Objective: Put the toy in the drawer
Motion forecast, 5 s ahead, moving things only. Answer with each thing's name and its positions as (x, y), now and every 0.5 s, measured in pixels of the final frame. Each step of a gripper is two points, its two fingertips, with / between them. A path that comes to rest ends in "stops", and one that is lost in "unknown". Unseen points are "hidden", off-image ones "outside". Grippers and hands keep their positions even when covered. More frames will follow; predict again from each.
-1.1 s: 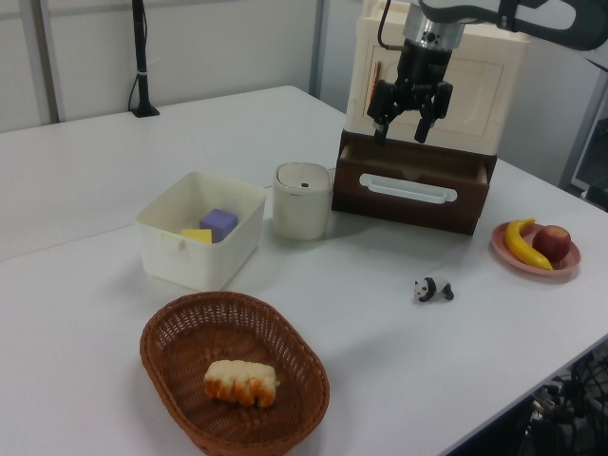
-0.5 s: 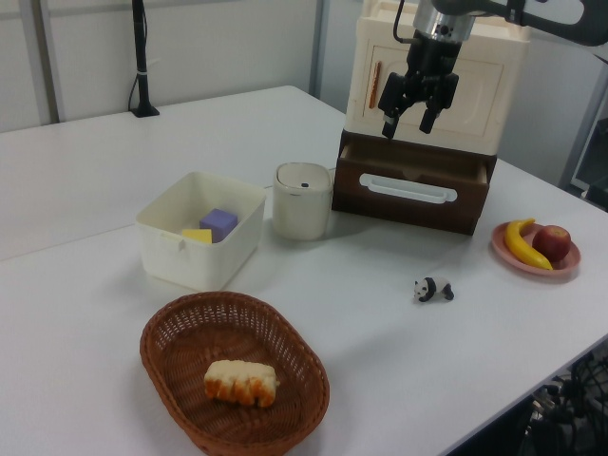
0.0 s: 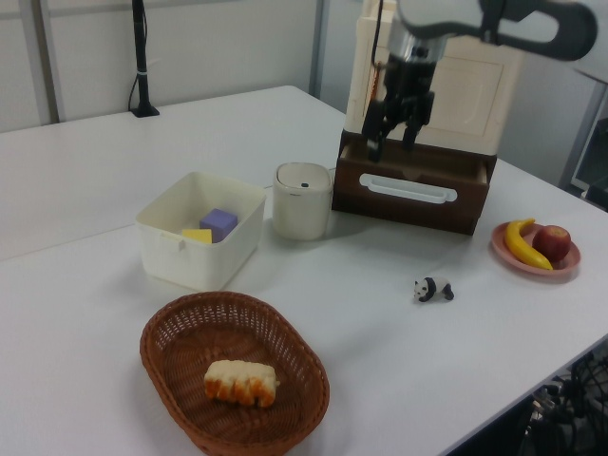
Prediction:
black and white panda toy: (433, 290) (433, 290) (433, 290) (433, 290) (433, 290) (433, 290) (433, 290) (433, 289) (427, 279) (392, 243) (368, 210)
gripper: (406, 149)/(375, 158) (406, 179)/(408, 201) (419, 209)/(433, 231) (422, 236)/(440, 258) (417, 256)/(437, 277) (414, 268)/(435, 288) (416, 272)/(438, 290) (425, 282)/(435, 290) (421, 273)/(430, 282) (390, 237)/(394, 248) (369, 201)/(366, 213)

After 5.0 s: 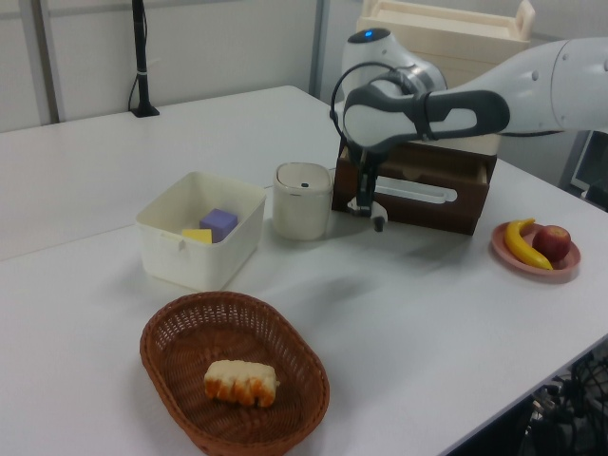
black and white panda toy: (369, 212) (377, 175) (403, 150) (420, 137) (425, 134) (424, 135) (417, 161) (417, 174) stops
gripper: (369, 203)/(366, 215) (376, 167)/(367, 176) (411, 142)/(400, 149) (429, 127)/(416, 133) (429, 122)/(417, 129) (430, 124)/(418, 132) (429, 127)/(416, 136) (431, 124)/(413, 136) (420, 127)/(387, 138) (393, 142)/(357, 151) (417, 133)/(378, 136)

